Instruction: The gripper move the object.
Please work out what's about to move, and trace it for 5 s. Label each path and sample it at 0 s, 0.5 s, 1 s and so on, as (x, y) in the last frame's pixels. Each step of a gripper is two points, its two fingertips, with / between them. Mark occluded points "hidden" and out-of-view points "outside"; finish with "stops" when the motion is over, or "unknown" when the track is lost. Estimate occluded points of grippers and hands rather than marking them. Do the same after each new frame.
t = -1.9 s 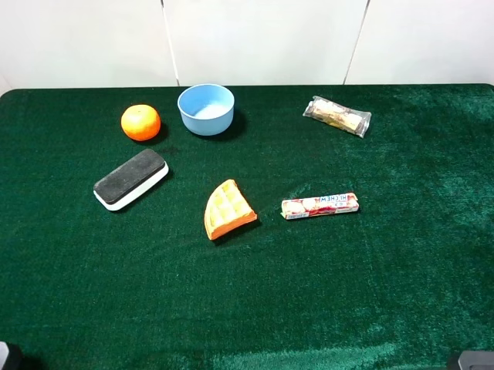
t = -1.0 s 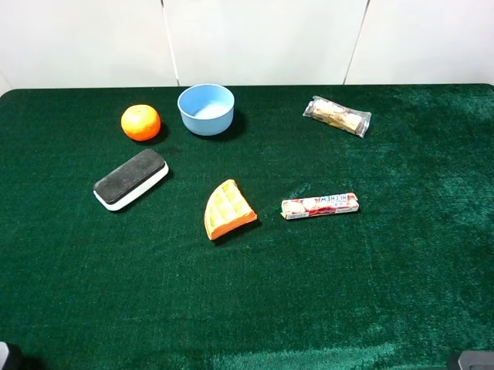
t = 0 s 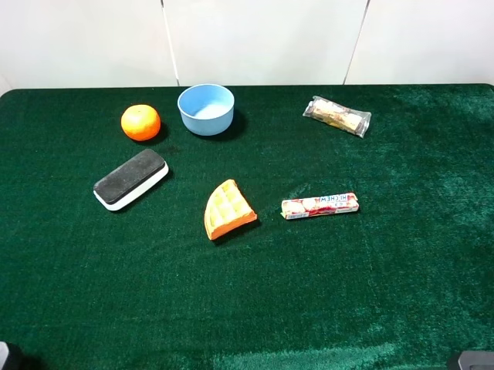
snack in clear wrapper: (337, 116) (337, 116) (337, 116) (337, 116) (337, 116) (337, 116) (337, 116) (337, 116) (335, 113) (325, 101) (315, 88)
black robot gripper: outside outside outside outside (348, 91)/(368, 80) (345, 110)/(361, 99) (340, 116)/(354, 105) (335, 122)/(347, 111) (330, 124)/(339, 113) (320, 111)/(328, 101) (310, 98)/(317, 89)

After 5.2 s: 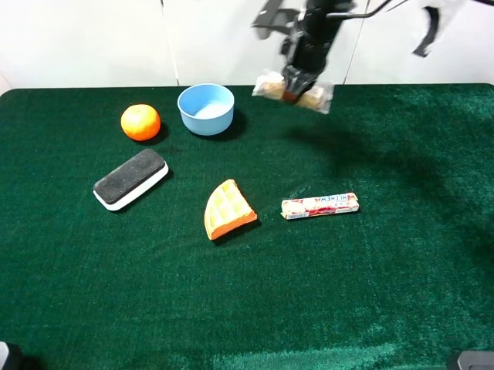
snack in clear wrapper: (293, 92) (219, 129) (146, 182) (116, 225) (107, 246) (108, 253) (109, 256) stops
black robot gripper: (289, 103)/(296, 93) (216, 148)/(220, 133) (142, 216)/(147, 193) (112, 269)/(117, 240) (105, 291)/(110, 260) (104, 296)/(110, 266) (107, 298)/(111, 267) (111, 270)/(121, 246) (116, 242)/(130, 225) (160, 180)/(177, 162) (248, 137)/(261, 117)

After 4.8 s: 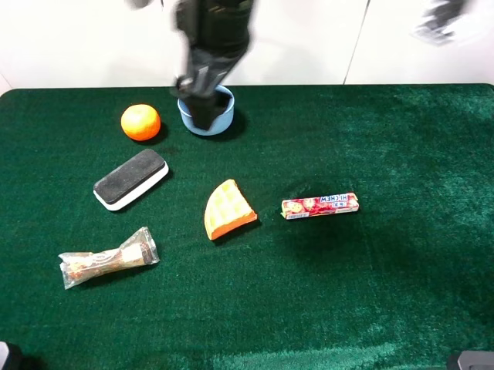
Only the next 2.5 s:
black robot gripper: (202, 129)/(220, 107) (318, 150)/(323, 132) (433, 171)/(427, 157) (484, 210)/(477, 193) outside outside

